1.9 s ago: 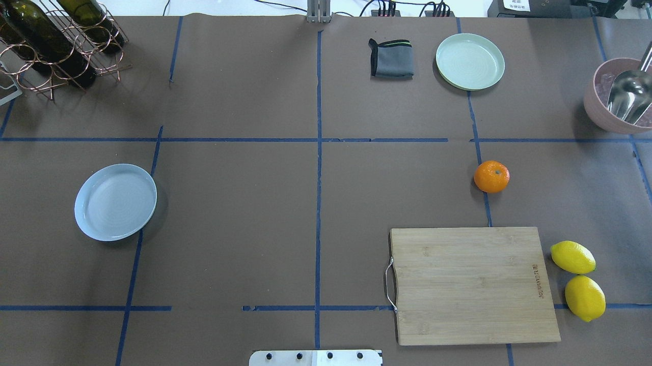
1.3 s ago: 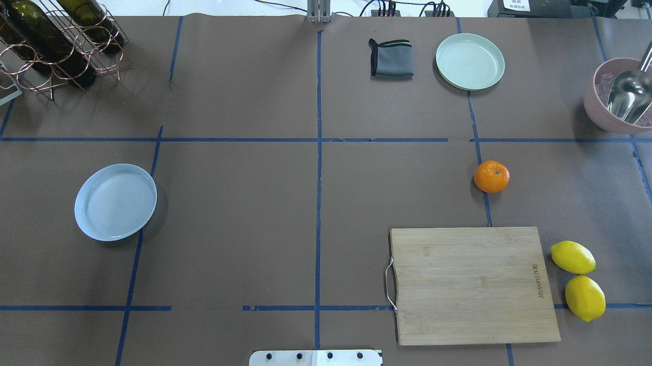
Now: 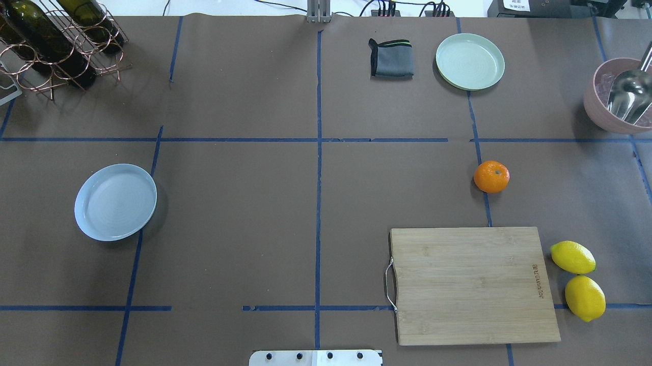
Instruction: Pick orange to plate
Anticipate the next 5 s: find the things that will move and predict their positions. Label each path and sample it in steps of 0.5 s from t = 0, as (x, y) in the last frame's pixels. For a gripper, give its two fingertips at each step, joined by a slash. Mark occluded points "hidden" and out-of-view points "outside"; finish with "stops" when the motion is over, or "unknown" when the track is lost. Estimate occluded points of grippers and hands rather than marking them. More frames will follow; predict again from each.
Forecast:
light blue plate: (116, 202) (116, 202) (116, 202) (116, 202) (116, 202) (128, 201) (176, 181) (272, 182) (310, 193) (319, 198) (320, 200)
robot's left gripper: outside outside (30, 182)/(60, 188) (66, 195)/(96, 202) (73, 198)/(101, 204) (89, 201)/(91, 202) (127, 187)/(128, 187) (238, 188)/(239, 188) (277, 201)/(278, 200) (283, 207)/(284, 207) (273, 205)/(292, 201)

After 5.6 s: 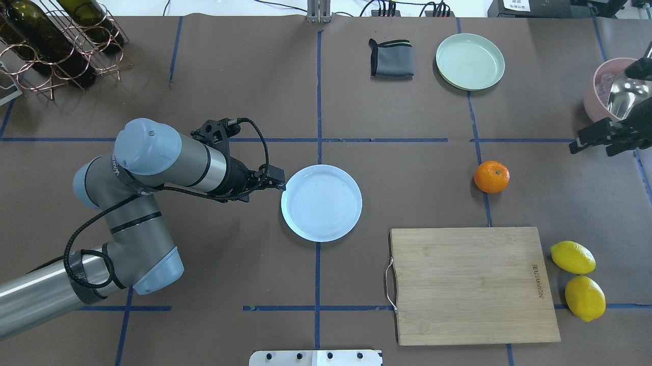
orange: (491, 177) (491, 177) (491, 177) (491, 177) (491, 177) (491, 177) (491, 177) (492, 177) (480, 175) (431, 167) (359, 180)
robot's left gripper: (250, 197)/(283, 187) (246, 197)/(279, 187) (246, 197)/(279, 186) (246, 196)/(279, 186) (247, 196)/(280, 186) (247, 196)/(280, 186) (247, 196)/(281, 185) (248, 197)/(282, 185) (249, 196)/(282, 185) (242, 193)/(276, 182) (212, 189)/(246, 178)
robot's right gripper: (571, 150)/(605, 152) (498, 165)/(533, 166) (483, 173)/(517, 172) (480, 175)/(515, 174) (473, 170)/(508, 168) (474, 172)/(508, 170) (473, 174)/(508, 172) (474, 176)/(507, 174) (471, 175)/(500, 175) (408, 162)/(438, 168) (332, 174)/(362, 184)

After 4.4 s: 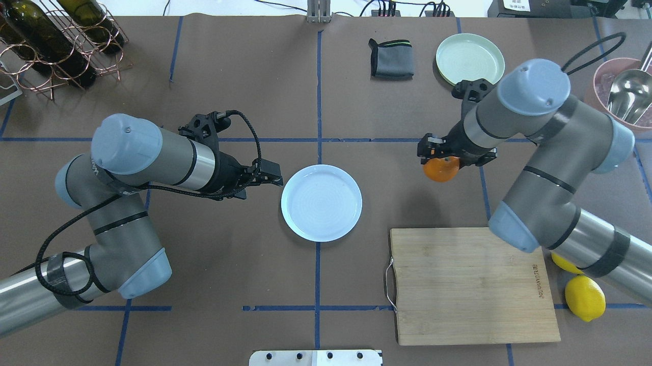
orange: (441, 166) (369, 178) (331, 189) (326, 196) stops
robot's left gripper: (245, 194)/(279, 182) (213, 189)/(247, 178) (210, 189)/(244, 178) (210, 189)/(244, 178) (211, 189)/(244, 178) (210, 189)/(244, 178) (210, 189)/(244, 178) (210, 189)/(244, 178) (210, 189)/(244, 177) (210, 189)/(243, 178) (184, 182)/(218, 174)
robot's right gripper: (421, 162)/(452, 167) (338, 173)/(368, 183) (318, 181)/(347, 191) (313, 192)/(342, 201) (312, 192)/(340, 201) (308, 191)/(336, 200) (308, 191)/(337, 200) (309, 191)/(338, 200) (306, 190)/(341, 201) (314, 178)/(352, 191) (382, 150)/(422, 165)

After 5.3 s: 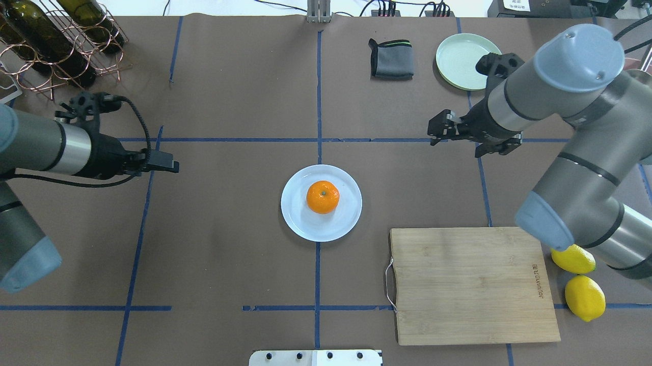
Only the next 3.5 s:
robot's left gripper: (140, 170)/(174, 167) (3, 128)/(38, 139) outside outside outside outside outside outside
robot's right gripper: (433, 142)/(474, 153) (530, 119)/(574, 121) (631, 110)/outside outside outside outside stops

